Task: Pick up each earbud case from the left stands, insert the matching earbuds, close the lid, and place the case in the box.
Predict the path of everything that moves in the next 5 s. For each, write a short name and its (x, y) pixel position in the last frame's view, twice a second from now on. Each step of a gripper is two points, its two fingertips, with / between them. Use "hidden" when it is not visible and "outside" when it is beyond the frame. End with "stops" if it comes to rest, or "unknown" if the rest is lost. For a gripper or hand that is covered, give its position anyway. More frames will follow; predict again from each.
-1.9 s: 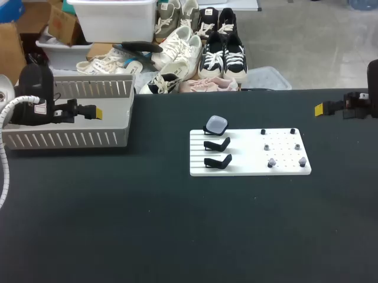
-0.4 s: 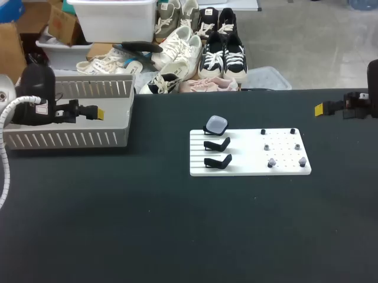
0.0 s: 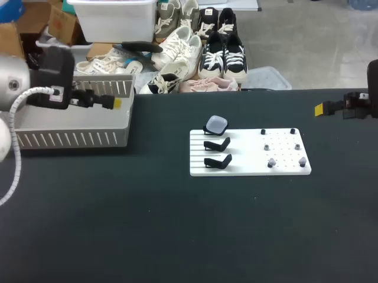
robot's left gripper: (96, 97)/(120, 103) (130, 82)/(145, 99) (161, 88)/(166, 111) (183, 102)/(185, 125) (190, 108)/(192, 130) (197, 112)/(198, 132) (204, 114)/(204, 129) (207, 119)/(207, 132) (212, 120)/(212, 131) (214, 121)/(214, 130) (215, 122)/(215, 128)

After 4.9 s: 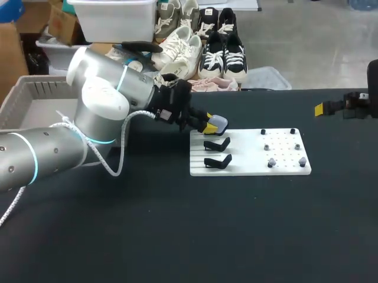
lavender earbud case: (217, 124) (211, 111) (209, 109) (210, 113) (211, 116) (212, 118) (221, 121) (227, 123) (229, 124) (232, 126) (232, 127)
robot's left gripper: (215, 123)/(215, 129) (210, 111)/(209, 117) (207, 106)/(206, 113) (210, 115)/(210, 122) (209, 115)/(209, 122) (208, 115)/(209, 123) (221, 119)/(222, 127) (225, 123)/(226, 130) (229, 124)/(229, 132) stops
robot's right gripper: (317, 112)/(343, 114) (317, 112)/(343, 114) (317, 112)/(343, 114) (317, 112)/(343, 114) (317, 112)/(343, 114) (317, 112)/(343, 114) (317, 112)/(343, 114) (317, 112)/(343, 114) (314, 114)/(339, 115) (294, 120)/(317, 115) (276, 128)/(298, 120)

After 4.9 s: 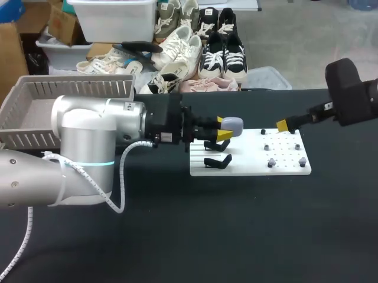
robot's right gripper: (280, 127)/(302, 119) (253, 132)/(275, 123) (241, 136)/(263, 125) (236, 135)/(259, 125) (235, 131)/(259, 122) (235, 131)/(259, 122) (234, 126)/(258, 117) (237, 112)/(262, 102) (274, 122)/(302, 111) (293, 141)/(324, 128) (296, 157)/(321, 145)

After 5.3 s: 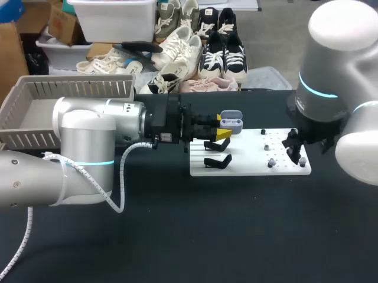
lavender earbud: (302, 161) (302, 161) (302, 161) (302, 161) (303, 161) (303, 161) (304, 161) (303, 159) (301, 153) (299, 148) (300, 148)
robot's right gripper: (298, 160)/(320, 151) (300, 158)/(321, 153) (297, 161)/(313, 158) (297, 163)/(312, 160) (299, 162)/(311, 159) (299, 163)/(310, 160) (303, 163)/(308, 162) (303, 161)/(308, 160) (301, 153)/(307, 151) (295, 149)/(301, 147) (294, 150)/(300, 149)

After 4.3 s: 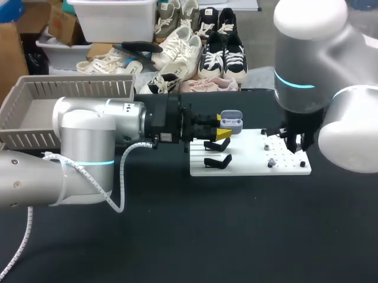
lavender earbud: (298, 148) (300, 148) (301, 148) (303, 149) (304, 146) (300, 133) (281, 116) (260, 115) (247, 116) (234, 117) (235, 118)
robot's right gripper: (296, 149)/(302, 148) (294, 150)/(300, 149) (297, 146)/(303, 145) (302, 149)/(308, 150) (305, 146)/(311, 148) (304, 130)/(310, 132) (282, 113)/(288, 115) (251, 114)/(258, 116) (235, 118)/(241, 120) stops

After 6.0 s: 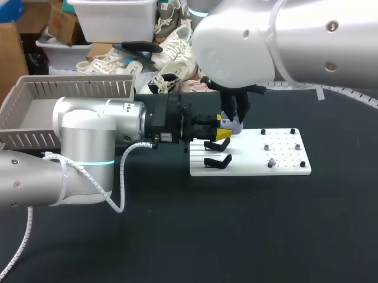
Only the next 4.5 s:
robot's right gripper: (236, 120)/(242, 121) (232, 120)/(243, 122) (248, 111)/(259, 114) (273, 128)/(290, 132) (276, 146)/(292, 154) (271, 155)/(287, 163) (270, 158)/(284, 165) (269, 159)/(283, 166) (271, 159)/(282, 165) (269, 160)/(279, 165)

